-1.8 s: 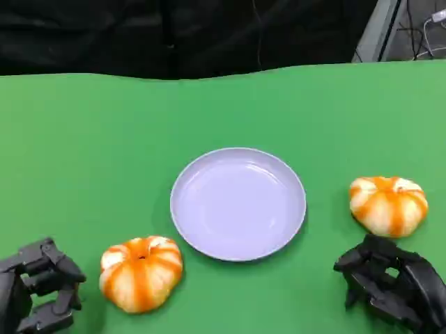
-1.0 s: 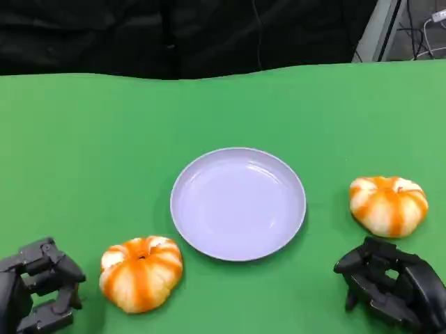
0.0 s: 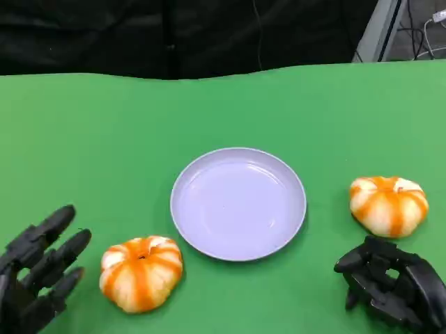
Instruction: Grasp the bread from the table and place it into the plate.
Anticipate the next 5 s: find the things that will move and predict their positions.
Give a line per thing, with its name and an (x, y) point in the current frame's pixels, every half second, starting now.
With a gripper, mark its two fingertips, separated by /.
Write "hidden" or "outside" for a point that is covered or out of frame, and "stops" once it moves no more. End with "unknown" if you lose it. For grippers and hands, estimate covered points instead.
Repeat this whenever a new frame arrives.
orange and white striped bread: (141, 274) (141, 274) (141, 274) (141, 274) (141, 273) (139, 273) (131, 274) (115, 249) (100, 223) (123, 199) (172, 185)
left gripper: (82, 269)/(72, 207) (111, 285)/(114, 212) (146, 303)/(155, 229) (156, 301)/(167, 237) (153, 302)/(169, 237) (141, 308)/(168, 244) (137, 294)/(153, 256) (131, 273)/(137, 237) (125, 252)/(121, 217) (147, 235)/(143, 200) (193, 221)/(190, 187)

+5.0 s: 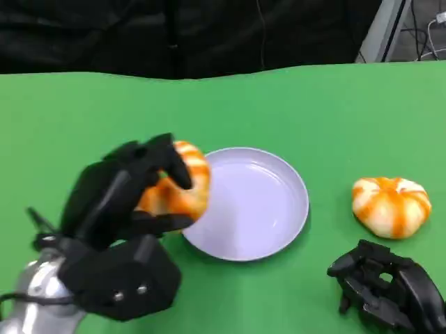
orange and white striped bread: (172, 185) (195, 190) (218, 195) (236, 211) (240, 223) stops
left gripper: (193, 221)/(190, 187) (213, 222)/(213, 189) (234, 223)/(236, 191) (250, 222)/(259, 181) (259, 213)/(268, 152) (241, 194)/(243, 125) (176, 187)/(179, 117) (98, 215)/(101, 144) (59, 253)/(61, 187) (63, 254)/(56, 198) (68, 255)/(69, 208)
right gripper: (345, 279)/(328, 273) (341, 280)/(324, 273) (337, 280)/(320, 273) (334, 281)/(317, 274) (333, 282)/(315, 276) (333, 282)/(315, 276) (333, 283)/(315, 277) (334, 283)/(316, 277) (337, 283)/(319, 277) (342, 282)/(325, 275) (344, 280)/(327, 274)

